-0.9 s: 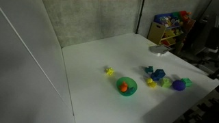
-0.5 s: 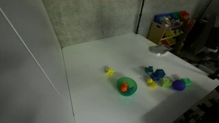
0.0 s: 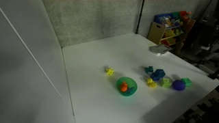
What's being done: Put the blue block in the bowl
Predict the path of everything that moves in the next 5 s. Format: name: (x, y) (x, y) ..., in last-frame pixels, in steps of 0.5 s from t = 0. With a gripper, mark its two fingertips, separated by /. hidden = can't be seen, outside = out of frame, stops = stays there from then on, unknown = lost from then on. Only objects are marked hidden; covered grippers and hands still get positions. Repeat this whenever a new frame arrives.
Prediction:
gripper: outside/(206, 55) (204, 44)/(185, 50) (185, 45)/(168, 47) (174, 48)/(159, 48) (171, 56)/(157, 58) (171, 62)/(158, 63) (173, 62)/(160, 63) (171, 64)/(159, 64) (169, 69)/(157, 68) (168, 73)/(157, 73) (167, 73)/(156, 73)

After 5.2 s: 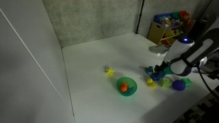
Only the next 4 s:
dark blue block: (160, 73) (158, 70) (153, 64) (143, 66) (136, 75) (132, 81) (130, 83) stops
gripper: (166, 74)/(157, 74) (162, 70)/(156, 70) (156, 64)/(149, 64) (147, 66)/(140, 66) (139, 75)/(132, 76) (138, 77)/(129, 80) (142, 71)/(131, 74) (153, 60)/(142, 62) (172, 54)/(160, 56)

